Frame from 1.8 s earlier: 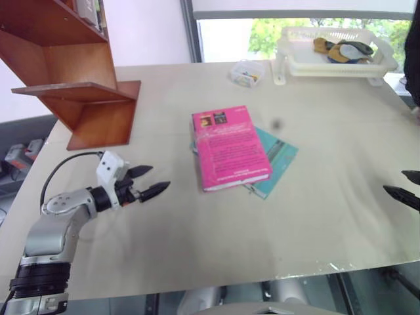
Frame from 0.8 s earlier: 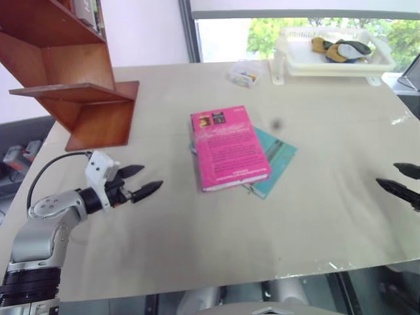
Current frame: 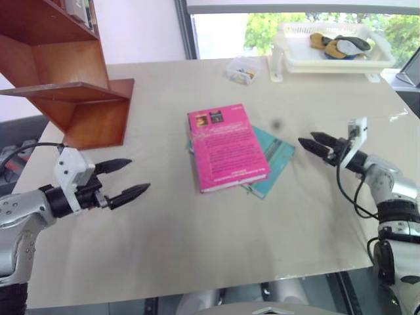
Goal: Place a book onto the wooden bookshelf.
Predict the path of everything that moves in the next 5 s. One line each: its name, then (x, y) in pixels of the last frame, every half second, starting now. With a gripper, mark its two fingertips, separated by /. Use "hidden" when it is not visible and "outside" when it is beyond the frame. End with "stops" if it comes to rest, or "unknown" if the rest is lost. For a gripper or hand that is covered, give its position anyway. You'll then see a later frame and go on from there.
pink hardcover book: (229, 147) (224, 148) (209, 150) (205, 151) (205, 151) (198, 157) (195, 164) (201, 159) (208, 157) (213, 155) (216, 155)
thin teal book: (243, 151) (237, 152) (226, 158) (223, 159) (223, 159) (221, 160) (220, 161) (220, 161) (225, 160) (229, 158) (233, 157)
left gripper: (133, 161)/(151, 184) (131, 159)/(148, 186) (125, 156)/(142, 182) (122, 156)/(140, 182) (120, 158)/(139, 183) (118, 160)/(138, 185) (117, 163)/(137, 188) (118, 159)/(138, 181) (144, 161)/(158, 173) (173, 164)/(183, 163) (192, 164)/(201, 154)
right gripper: (310, 133)/(298, 138) (282, 144)/(269, 156) (268, 154)/(260, 171) (256, 142)/(247, 155) (245, 122)/(232, 129) (230, 122)/(217, 134) (221, 129)/(210, 150) (240, 121)/(232, 139) (276, 132)/(276, 160) (318, 153)/(320, 192) (348, 170)/(345, 213)

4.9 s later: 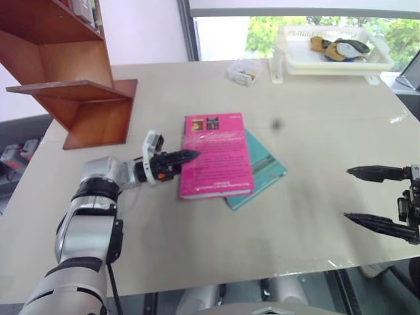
pink hardcover book: (216, 155) (219, 154) (218, 160) (217, 167) (218, 158) (209, 118) (181, 65) (118, 46) (98, 46) (106, 42) (116, 39)
thin teal book: (233, 157) (235, 159) (234, 164) (233, 167) stops
left gripper: (192, 163)/(201, 153) (195, 166)/(202, 159) (194, 170)/(199, 165) (190, 174)/(195, 170) (187, 170)/(192, 165) (173, 134)/(178, 135) (141, 77)/(146, 90) (73, 51)/(79, 62) (52, 48)/(58, 60) (62, 44)/(68, 57) (69, 43)/(74, 55)
right gripper: (346, 171)/(343, 214) (355, 168)/(350, 211) (358, 165)/(352, 208) (358, 164)/(352, 206) (360, 163)/(355, 205) (364, 161)/(358, 201) outside outside outside outside outside

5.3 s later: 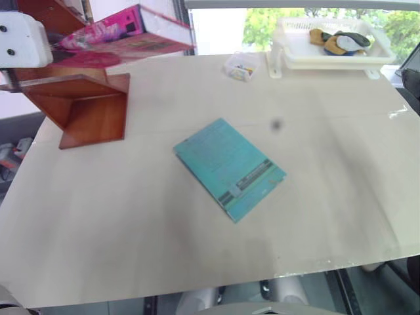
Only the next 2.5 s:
pink hardcover book: (121, 38) (69, 48) (64, 57) (66, 67) (66, 70) (66, 73)
left gripper: (72, 43)/(77, 54) (28, 47)/(31, 62) (28, 53)/(31, 68) (20, 51)/(23, 82) outside (110, 147)/(132, 171)

